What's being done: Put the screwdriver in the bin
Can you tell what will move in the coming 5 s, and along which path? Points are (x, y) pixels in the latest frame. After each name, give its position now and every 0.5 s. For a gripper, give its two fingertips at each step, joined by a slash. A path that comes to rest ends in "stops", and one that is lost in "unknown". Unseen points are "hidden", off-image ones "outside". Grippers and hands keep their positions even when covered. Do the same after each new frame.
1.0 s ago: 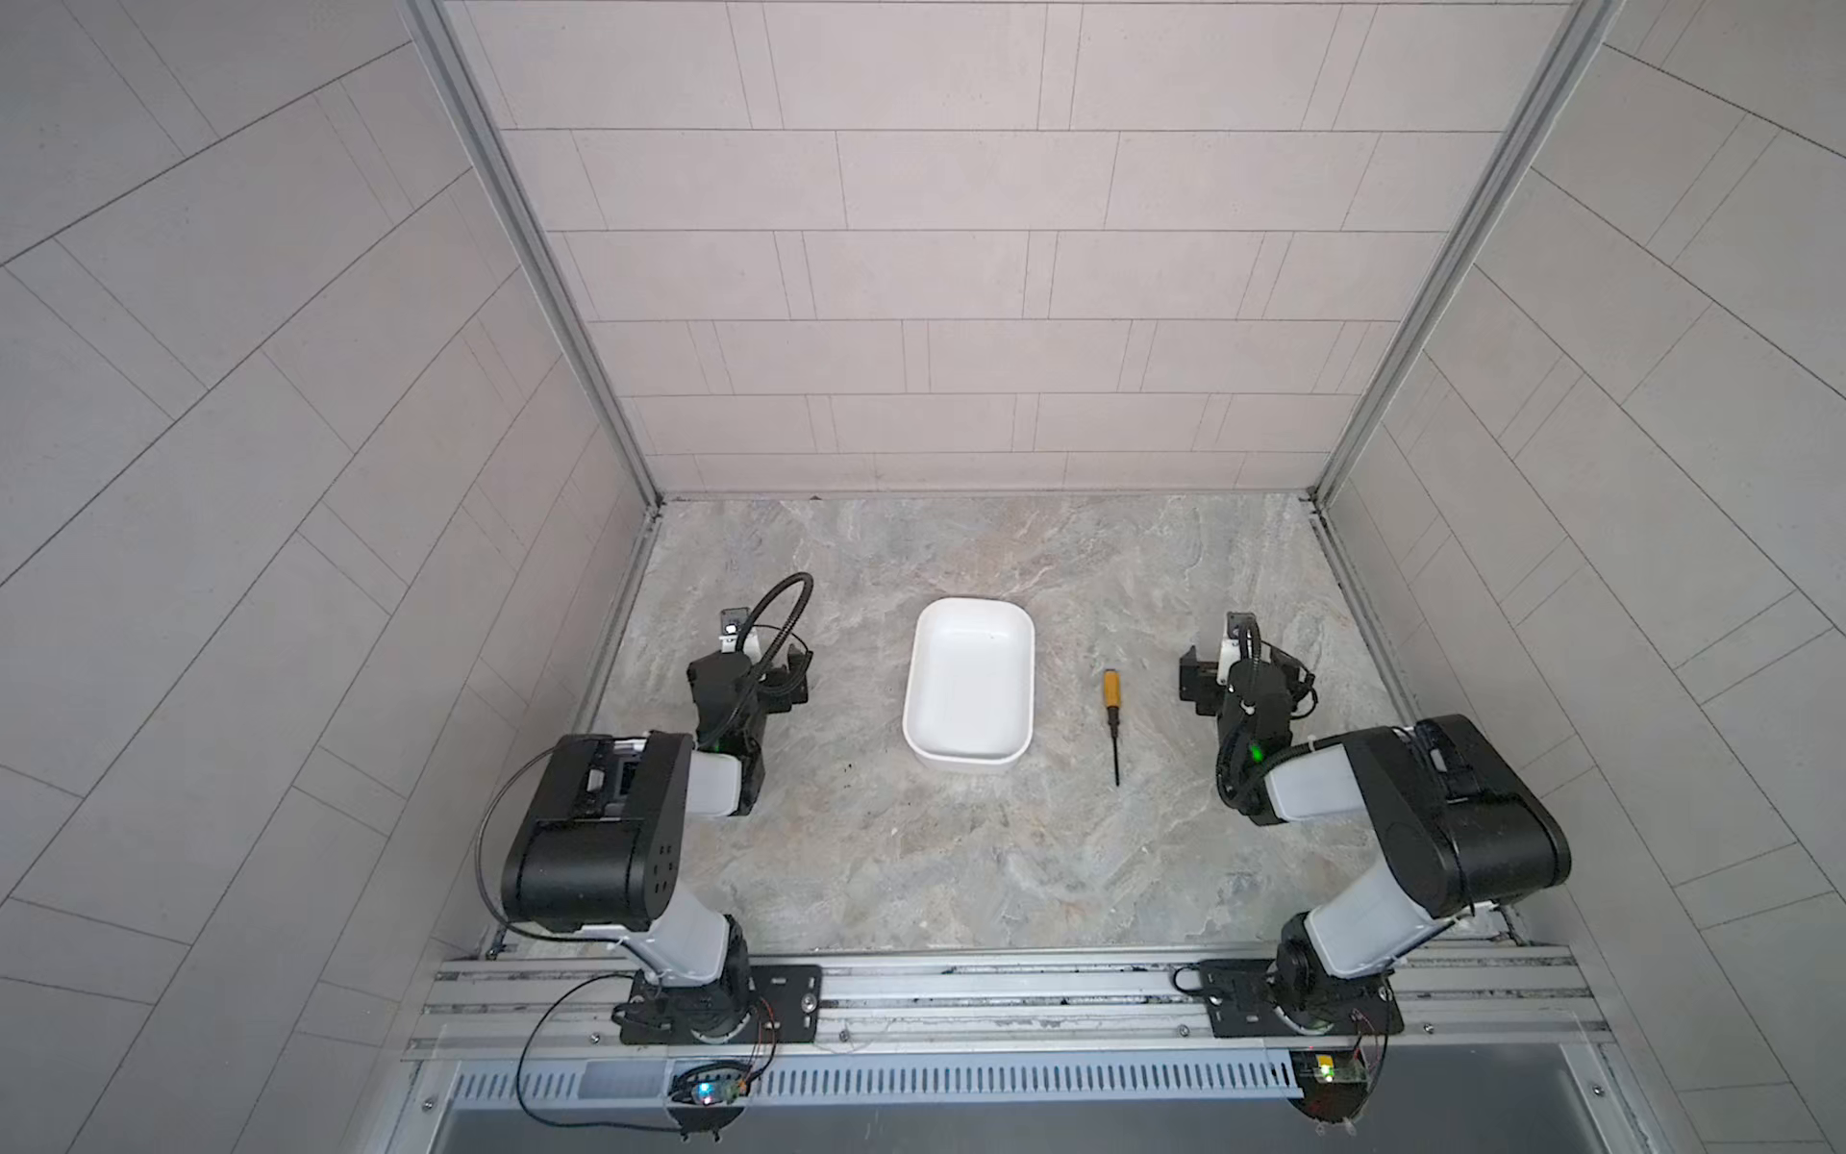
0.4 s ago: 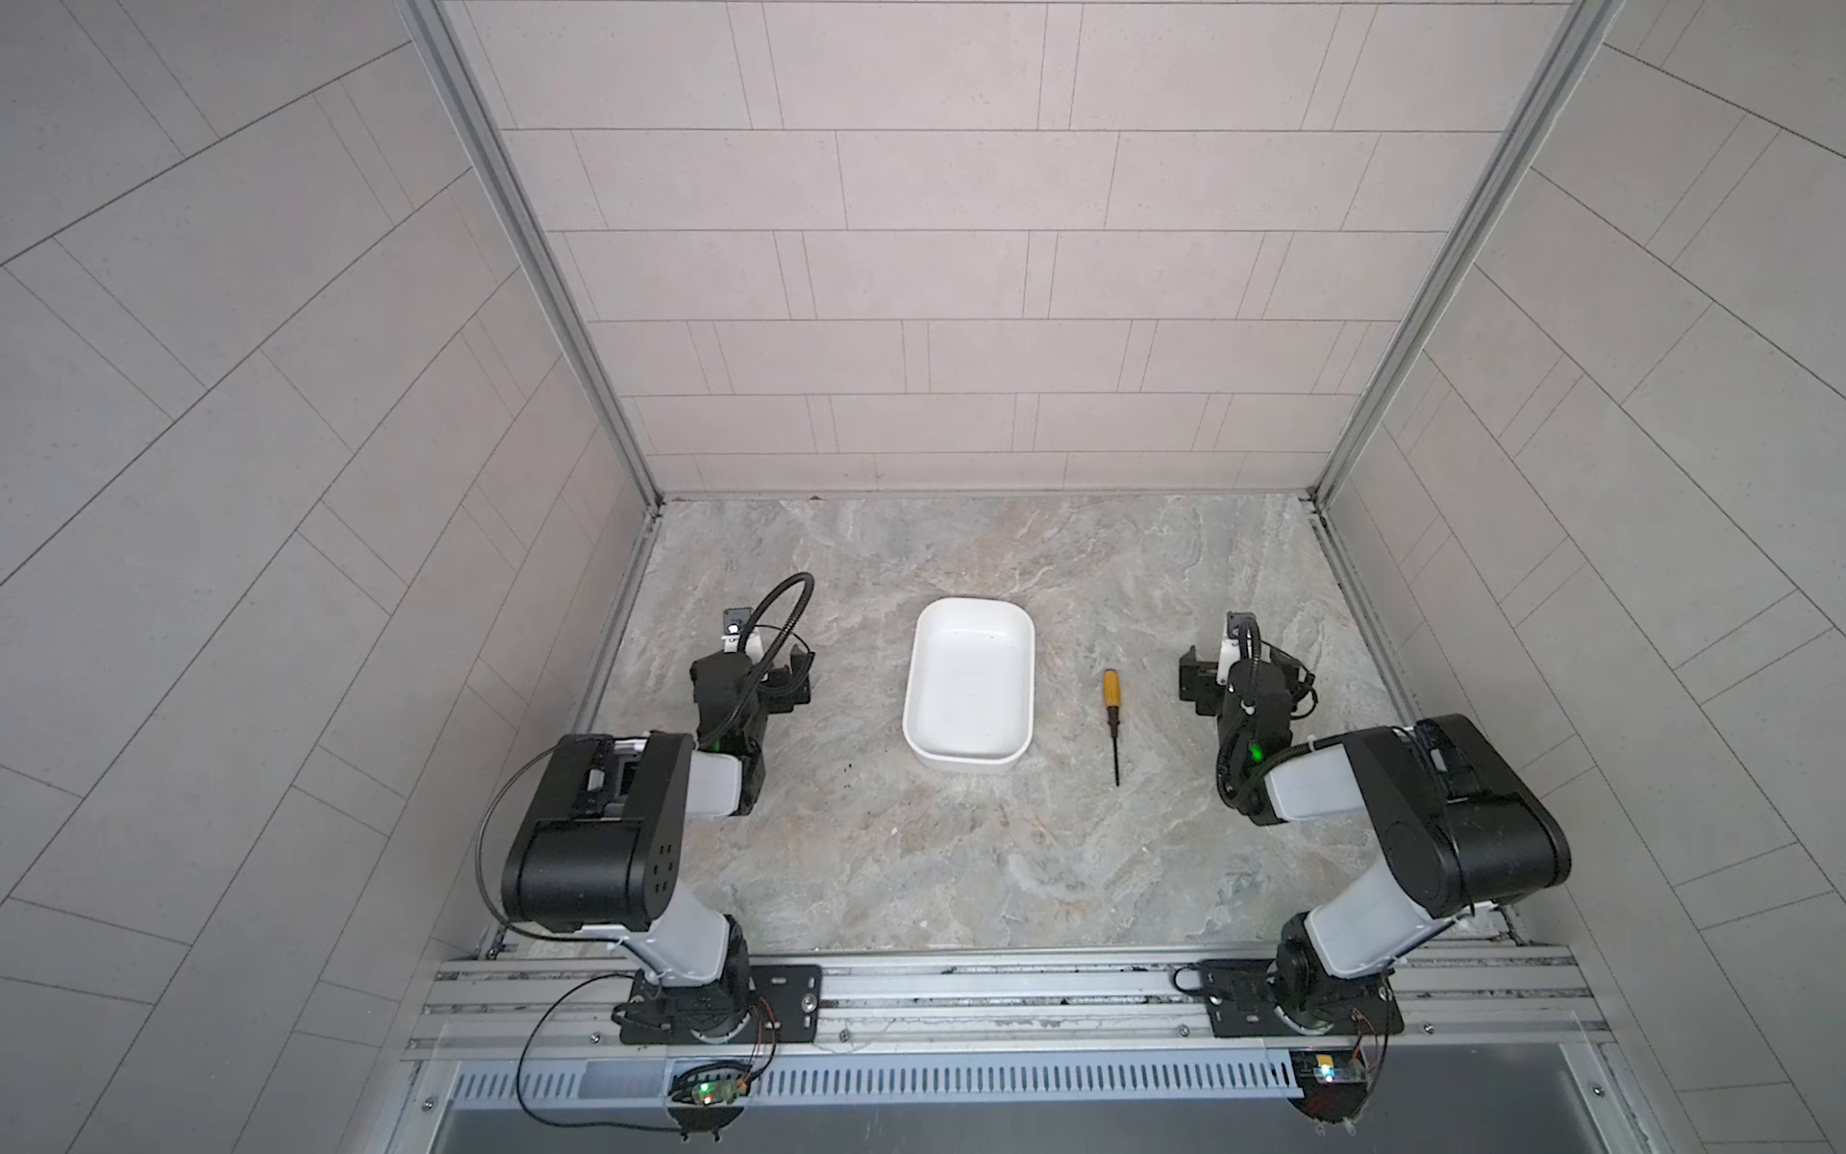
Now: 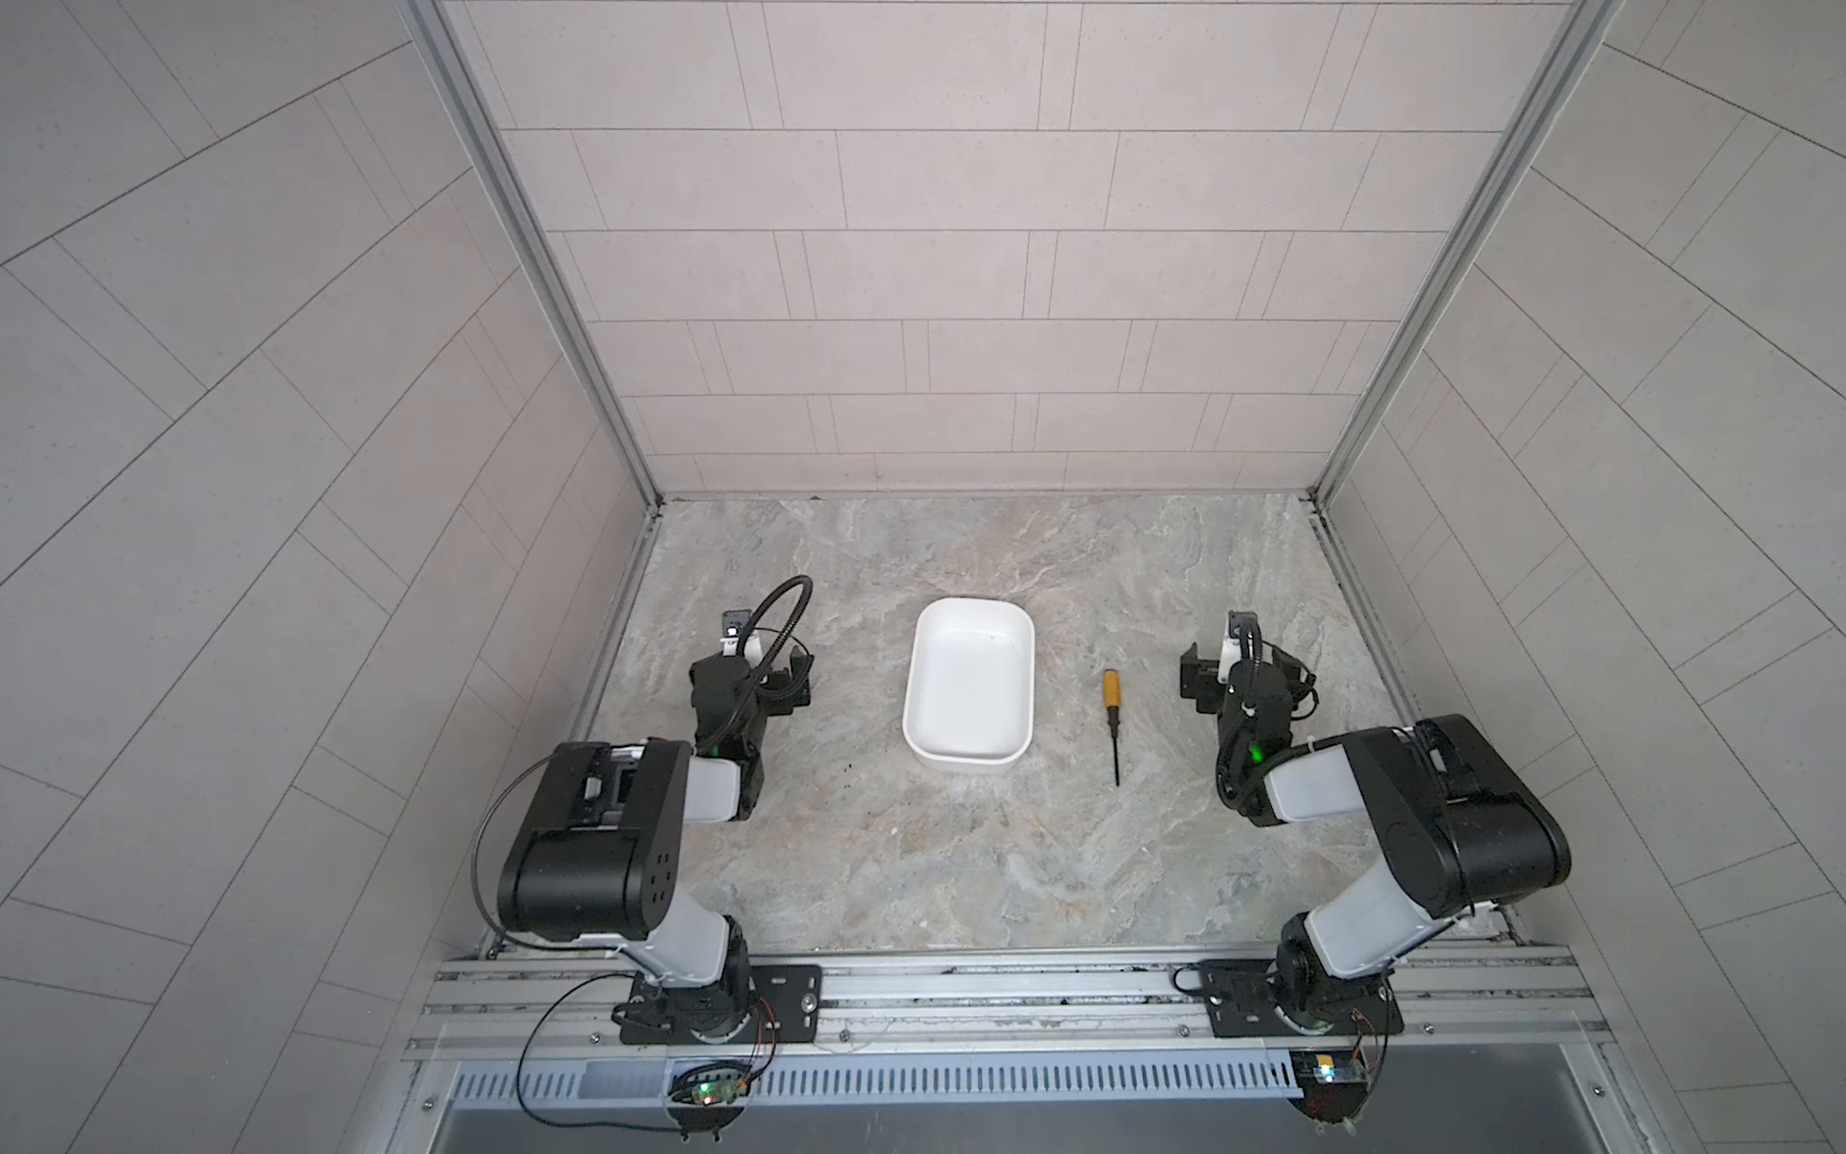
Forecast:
orange-handled screwdriver: (1113, 718) (1113, 718) (1113, 718) (1113, 718) (1113, 718) (1113, 718) (1113, 718) (1127, 729) (1025, 708) (978, 701) (976, 697)
left gripper: (698, 669)/(808, 658) (688, 614)/(791, 607) (705, 704)/(785, 696) (707, 760)/(778, 749) stops
right gripper: (1188, 652)/(1304, 669) (1191, 657)/(1297, 667) (1201, 600)/(1297, 623) (1166, 694)/(1245, 704) (1117, 717)/(1167, 717) (1098, 713)/(1136, 713) (1099, 705)/(1126, 705) (1112, 715)/(1138, 715) (1010, 698)/(1036, 693) (958, 692)/(988, 682) (983, 673)/(1025, 662)

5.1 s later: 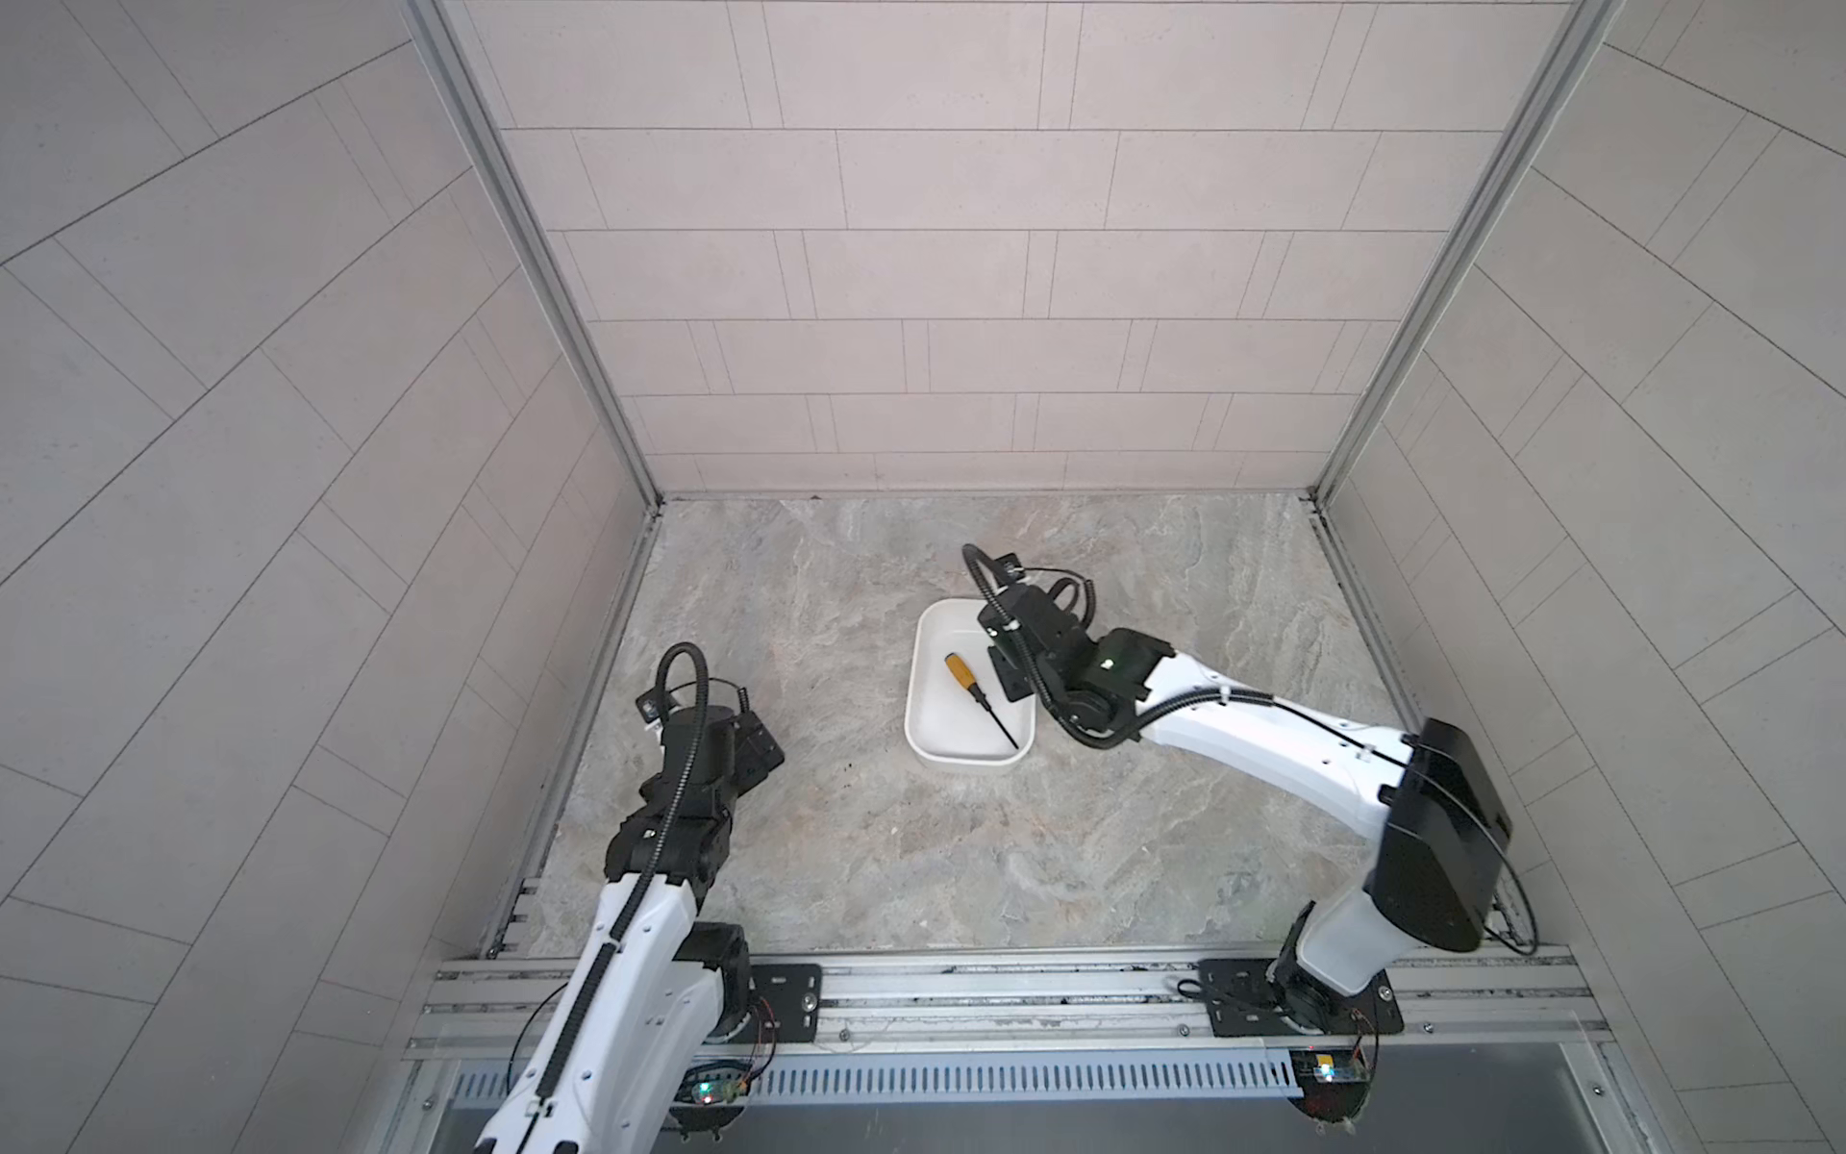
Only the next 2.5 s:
left gripper: (707, 765)/(779, 753) (710, 765)/(782, 753) (712, 765)/(785, 753) (695, 742)/(772, 729) (676, 704)/(778, 676) (669, 684)/(790, 643)
right gripper: (995, 666)/(1041, 655) (1165, 669)/(1266, 669) (1195, 661)/(1295, 664) stops

